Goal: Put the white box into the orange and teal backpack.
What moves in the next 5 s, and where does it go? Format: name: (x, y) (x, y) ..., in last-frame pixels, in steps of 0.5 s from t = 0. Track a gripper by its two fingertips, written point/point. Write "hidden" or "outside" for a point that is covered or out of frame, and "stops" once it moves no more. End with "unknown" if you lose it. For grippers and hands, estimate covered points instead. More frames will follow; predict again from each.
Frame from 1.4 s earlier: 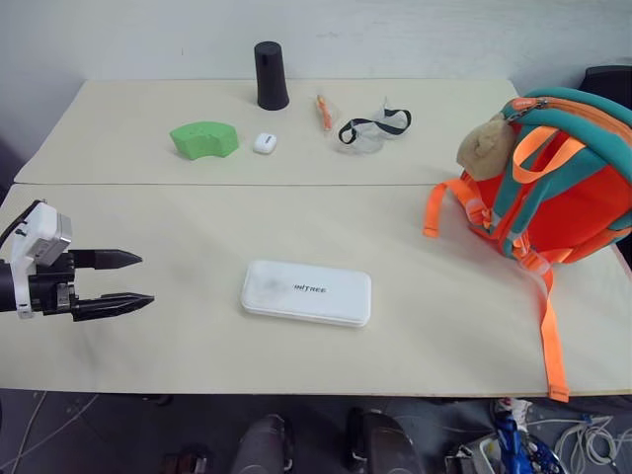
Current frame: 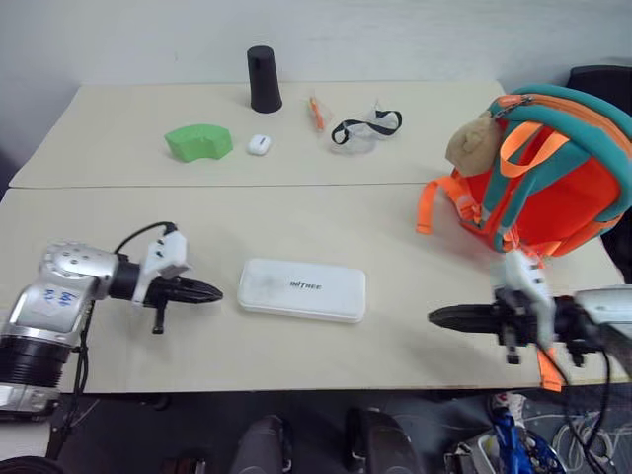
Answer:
white box: (302, 290) (305, 290) (308, 289) (310, 285) (313, 276) (314, 274) (297, 257) (289, 234) (287, 215) (271, 178) (285, 167)
orange and teal backpack: (549, 174) (549, 174) (549, 174) (549, 174) (549, 174) (549, 174) (549, 174) (548, 169) (545, 164) (515, 194) (478, 237)
beige plush zipper charm: (476, 147) (476, 147) (476, 147) (476, 147) (476, 147) (476, 147) (476, 147) (474, 141) (468, 132) (431, 179) (397, 241)
left gripper: (223, 295)/(219, 293) (238, 290)/(234, 291) (245, 285)/(241, 288) (267, 281)/(260, 287) (302, 269)/(295, 282) (300, 271)/(295, 279) (275, 265)/(271, 269) (263, 249)/(259, 253) (265, 232)/(261, 236) (254, 195)/(250, 200) (265, 184)/(262, 189)
right gripper: (428, 316)/(431, 319) (399, 302)/(402, 305) (382, 292)/(385, 294) (374, 288)/(377, 290) (373, 288)/(376, 290) (375, 296)/(378, 298) (441, 264)/(467, 256) (471, 201)/(506, 195) (460, 174)/(482, 175) (446, 228)/(459, 228) (445, 299)/(456, 296)

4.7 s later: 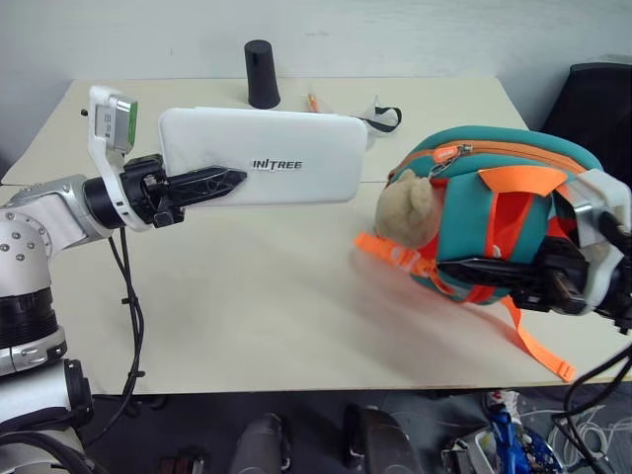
white box: (263, 157) (296, 171) (313, 183) (337, 212) (395, 208) hidden hidden hidden hidden hidden hidden
orange and teal backpack: (497, 214) (472, 249) (470, 262) (467, 256) (463, 253) (441, 249) (419, 245) (407, 240) (410, 237) (408, 243) (406, 250)
beige plush zipper charm: (408, 211) (396, 255) (406, 272) (404, 271) (395, 266) (378, 271) (361, 276) (354, 272) (359, 259) (333, 251) (287, 285)
left gripper: (247, 175)/(244, 180) (274, 189)/(270, 193) (286, 201)/(282, 203) (313, 232)/(311, 226) (369, 233)/(365, 221) (350, 246)/(350, 217) (332, 260)/(336, 212) (333, 285)/(339, 230) (357, 289)/(356, 242) (324, 274)/(325, 244) (274, 299)/(280, 277)
right gripper: (436, 265)/(448, 263) (450, 314)/(460, 309) (455, 321)/(466, 316) (439, 310)/(451, 306) (431, 311)/(443, 307) (414, 302)/(424, 299) (396, 292)/(406, 290) (387, 284)/(396, 282) (390, 283)/(398, 281) (386, 289)/(395, 287) (390, 289)/(400, 288)

